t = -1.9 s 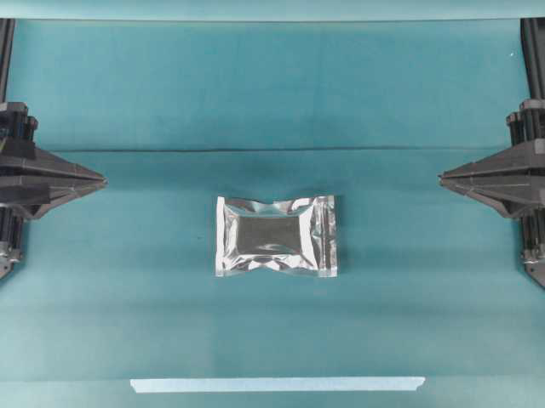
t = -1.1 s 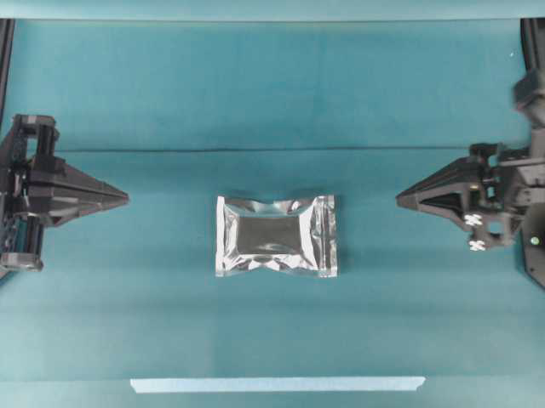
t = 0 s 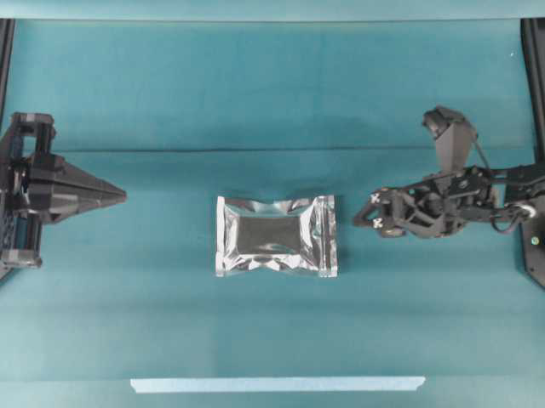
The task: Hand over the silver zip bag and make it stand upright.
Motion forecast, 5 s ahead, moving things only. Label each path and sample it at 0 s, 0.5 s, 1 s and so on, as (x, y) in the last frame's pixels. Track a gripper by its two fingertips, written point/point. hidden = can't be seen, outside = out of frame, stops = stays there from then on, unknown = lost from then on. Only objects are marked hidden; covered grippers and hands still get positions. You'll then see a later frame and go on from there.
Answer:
silver zip bag: (276, 236) (276, 236) (276, 236) (276, 236) (276, 235) (277, 235) (276, 235) (274, 234) (280, 223) (287, 211) (286, 210)
robot's left gripper: (126, 195)/(126, 195) (127, 185)/(127, 185) (128, 185)/(128, 185) (127, 185)/(127, 185) (127, 186)/(127, 186) (127, 186)/(127, 186) (127, 188)/(127, 188) (124, 190)/(124, 190) (110, 169)/(110, 169) (107, 167)/(107, 167) (117, 144)/(115, 203)
robot's right gripper: (352, 219)/(378, 220) (322, 227)/(355, 236) (307, 227)/(341, 236) (306, 227)/(339, 236) (307, 229)/(337, 236) (322, 236)/(325, 236) (320, 236)/(323, 236) (315, 227)/(319, 225) (309, 193)/(312, 190) (295, 199)/(298, 194) (289, 195)/(289, 190)

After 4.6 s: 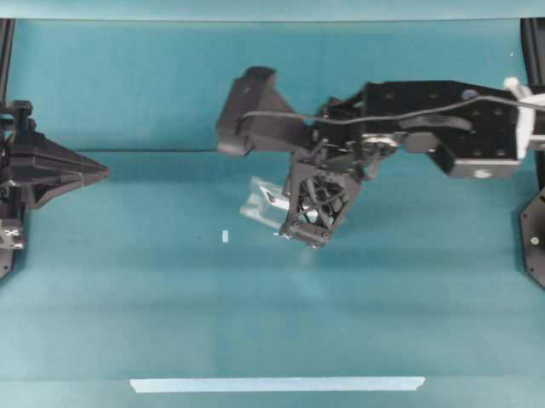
robot's left gripper: (108, 168)/(108, 168) (119, 145)/(117, 205) (123, 150)/(123, 209) (123, 151)/(123, 209) (151, 159)/(153, 215) (191, 172)/(195, 226) (237, 188)/(243, 239) (259, 191)/(266, 241) (269, 195)/(276, 243) (283, 195)/(291, 242) (286, 202)/(293, 241)
robot's right gripper: (295, 198)/(297, 193) (288, 196)/(288, 190) (288, 197)/(288, 191) (288, 199)/(287, 194) (287, 207)/(286, 202) (282, 208)/(281, 203) stops

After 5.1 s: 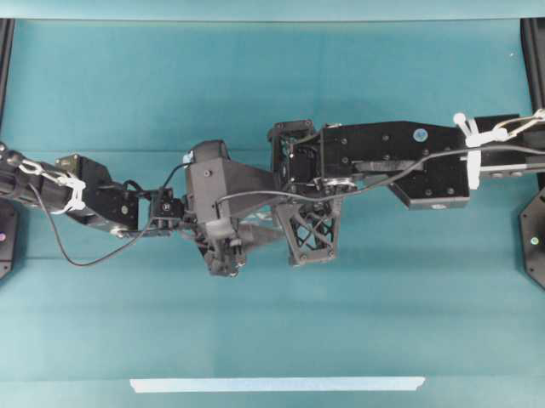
robot's right gripper: (281, 210)/(280, 205) (281, 211)/(281, 205) (283, 212)/(282, 206) (287, 225)/(284, 202) (292, 230)/(291, 166) (338, 224)/(349, 162) (388, 228)/(393, 165) (394, 233)/(398, 171) (394, 234)/(398, 172) (394, 232)/(399, 170) (394, 229)/(400, 168)

